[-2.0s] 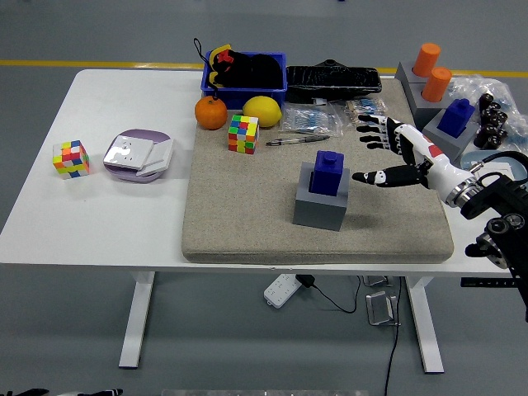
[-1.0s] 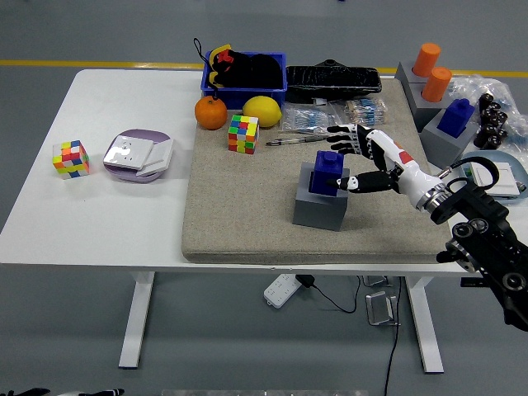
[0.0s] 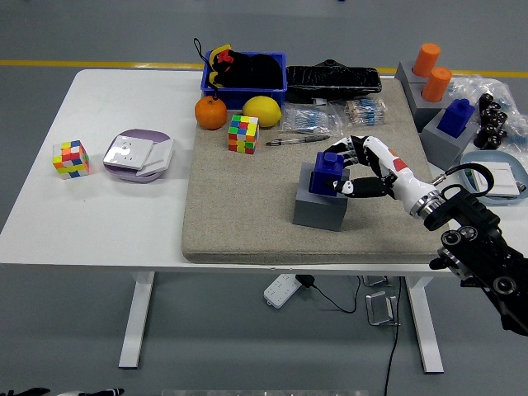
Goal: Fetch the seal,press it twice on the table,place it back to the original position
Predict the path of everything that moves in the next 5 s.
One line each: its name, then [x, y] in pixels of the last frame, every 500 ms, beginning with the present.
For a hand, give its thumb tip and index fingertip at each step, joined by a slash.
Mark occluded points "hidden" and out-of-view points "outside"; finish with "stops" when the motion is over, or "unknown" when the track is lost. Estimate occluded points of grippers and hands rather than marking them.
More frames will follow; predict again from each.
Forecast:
blue seal: [328, 174] [333, 167] [369, 149] [399, 164] [390, 189] [384, 192] [362, 164] [335, 160] [323, 168] stops
right robot hand: [325, 184]/[324, 153] [332, 175]/[332, 143] [368, 157]/[372, 125] [397, 172]/[402, 141] [388, 196]/[391, 168] [383, 197]/[385, 169] [362, 171]/[365, 139] [335, 167]/[337, 134] [322, 175]/[322, 143] [322, 177]/[323, 147] [324, 177]/[325, 147]

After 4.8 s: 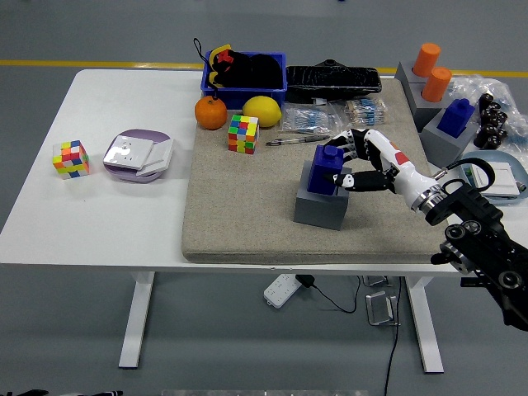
right robot hand: [323, 177]/[324, 146] [325, 178]/[326, 147] [325, 181]/[325, 150] [324, 183]/[322, 144] [328, 183]/[329, 132] [343, 179]/[349, 122] [388, 165]/[404, 111] [449, 155]/[477, 103] [488, 150]/[519, 109] [501, 153]/[526, 117] [504, 158]/[526, 122]

